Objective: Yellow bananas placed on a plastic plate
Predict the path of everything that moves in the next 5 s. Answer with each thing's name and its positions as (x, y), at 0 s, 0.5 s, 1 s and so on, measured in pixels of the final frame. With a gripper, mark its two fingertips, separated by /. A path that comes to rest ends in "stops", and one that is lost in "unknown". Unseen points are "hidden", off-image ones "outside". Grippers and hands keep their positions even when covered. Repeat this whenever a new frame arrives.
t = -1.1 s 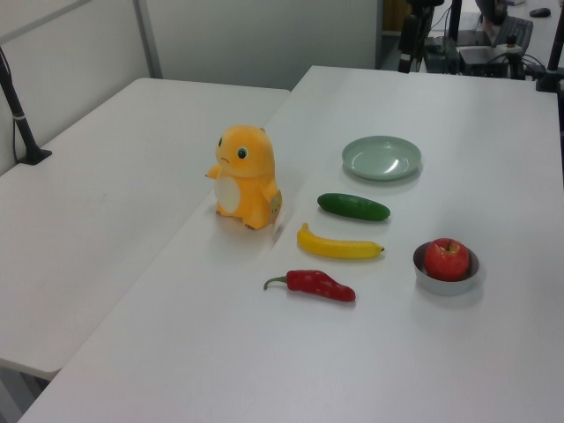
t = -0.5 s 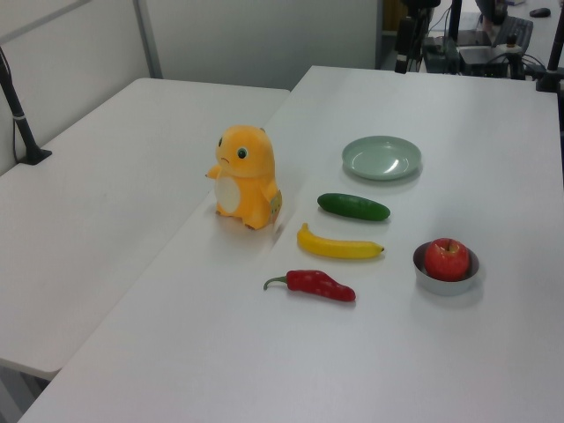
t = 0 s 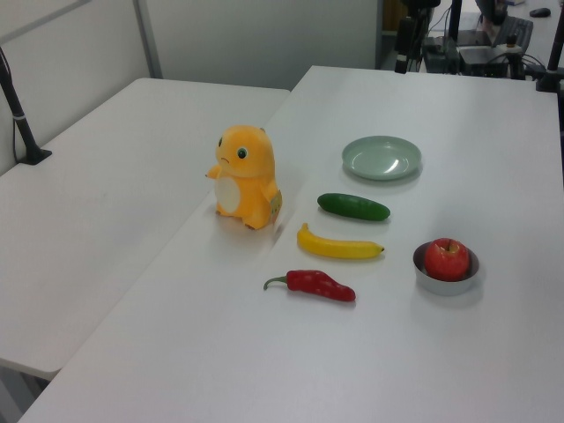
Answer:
yellow banana: (338, 247) (338, 247) (338, 247) (338, 247) (338, 247) (338, 246) (337, 245) (338, 247) (339, 230) (349, 162) (363, 121)
gripper: (412, 59)/(400, 72) (411, 60)/(399, 73) (402, 80)/(391, 94) (377, 144)/(368, 162) (357, 187)/(347, 207) (342, 220)/(330, 241) (341, 231)/(332, 252) (340, 244)/(337, 252) (341, 227)/(338, 235) (353, 160)/(349, 166) (368, 121)/(364, 127)

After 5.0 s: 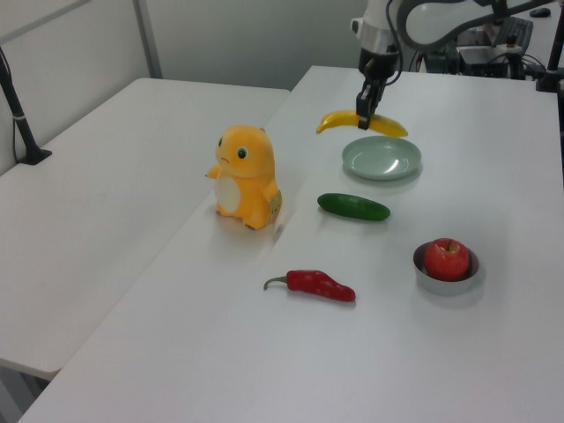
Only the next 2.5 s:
yellow banana: (362, 122) (376, 117) (372, 138) (377, 152) stops
gripper: (366, 123)/(362, 128) (381, 118)/(377, 123) (377, 138)/(373, 143) (381, 138)/(370, 150) (385, 108)/(370, 123) (425, 45)/(406, 57)

